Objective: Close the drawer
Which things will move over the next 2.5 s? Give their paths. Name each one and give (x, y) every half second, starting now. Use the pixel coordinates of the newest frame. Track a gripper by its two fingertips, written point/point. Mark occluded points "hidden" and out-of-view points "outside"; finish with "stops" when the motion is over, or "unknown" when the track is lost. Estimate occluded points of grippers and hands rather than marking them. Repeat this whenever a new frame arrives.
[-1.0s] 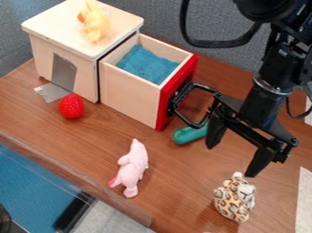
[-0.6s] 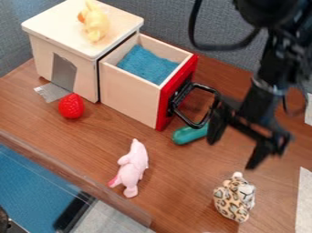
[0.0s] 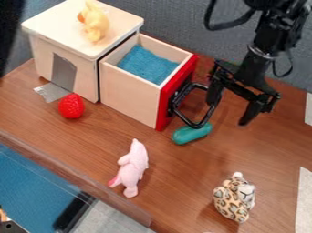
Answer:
wooden drawer with red front: (149, 81) (149, 81) (152, 81) (140, 78) (124, 71) (109, 63)
black robot gripper: (209, 105)/(241, 125) (201, 112)/(225, 131) (201, 118)/(209, 125) (193, 110)/(201, 116) (176, 101)/(184, 107) (158, 94)/(166, 99)

